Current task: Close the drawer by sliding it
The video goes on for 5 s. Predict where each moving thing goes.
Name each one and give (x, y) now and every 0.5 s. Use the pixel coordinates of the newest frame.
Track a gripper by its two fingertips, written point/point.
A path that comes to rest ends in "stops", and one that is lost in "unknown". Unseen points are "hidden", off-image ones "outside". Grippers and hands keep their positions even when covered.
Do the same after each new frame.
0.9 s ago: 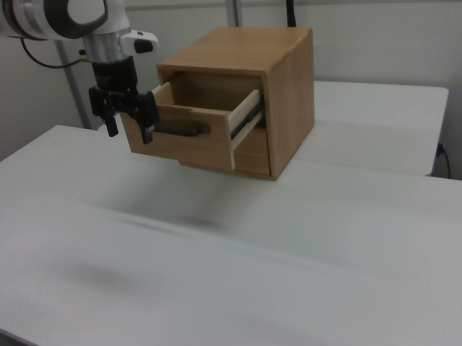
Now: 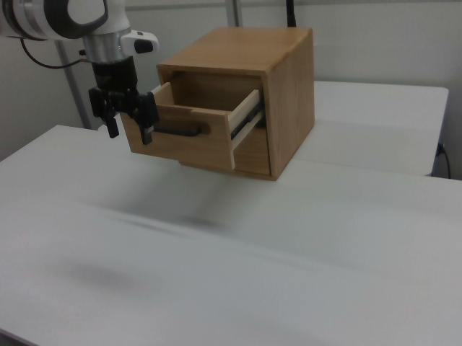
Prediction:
wooden drawer with black handle: (192, 123) (192, 123) (192, 122) (193, 122) (194, 121) (206, 109) (213, 102) (217, 97) stops
gripper: (148, 143)/(116, 137) (137, 149)/(131, 148) (144, 159)/(142, 159) (165, 164)/(164, 164) (170, 154)/(169, 153) (187, 136)/(186, 136) (207, 112)/(206, 112) (213, 104)/(212, 104) (209, 114)/(208, 114) (169, 140)/(168, 140) (141, 149)/(130, 147)

